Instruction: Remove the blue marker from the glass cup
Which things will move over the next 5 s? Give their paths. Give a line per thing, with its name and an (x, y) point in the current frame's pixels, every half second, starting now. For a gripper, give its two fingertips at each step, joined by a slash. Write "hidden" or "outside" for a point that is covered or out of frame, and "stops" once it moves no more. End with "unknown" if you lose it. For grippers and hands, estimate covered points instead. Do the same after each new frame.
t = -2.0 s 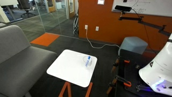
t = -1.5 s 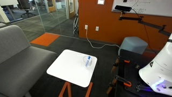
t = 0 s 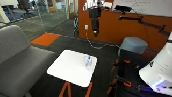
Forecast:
gripper: (98, 33)/(96, 36) (92, 46)/(95, 51) (85, 54)/(89, 61) (86, 54)/(90, 61) (86, 55)/(89, 59) (84, 55)/(87, 59) (84, 57)/(86, 59) (84, 55)/(85, 57) (87, 57)/(89, 60) (88, 58)/(90, 61) (87, 58)/(90, 61)

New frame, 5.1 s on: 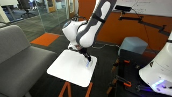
blue marker: (88, 62) (88, 62) (88, 62) (88, 61) (89, 57) (89, 54) (83, 52) (72, 56) (68, 60) (68, 60) (70, 60)
gripper: (87, 58)/(90, 61) (87, 60)/(89, 62) (87, 60)/(90, 62) (88, 60)/(89, 61) (89, 56)/(90, 57) (91, 50)/(92, 51) (84, 49)/(85, 50) (73, 53)/(74, 54) (70, 58)/(71, 58) (69, 58)/(70, 59) (66, 57)/(71, 60)

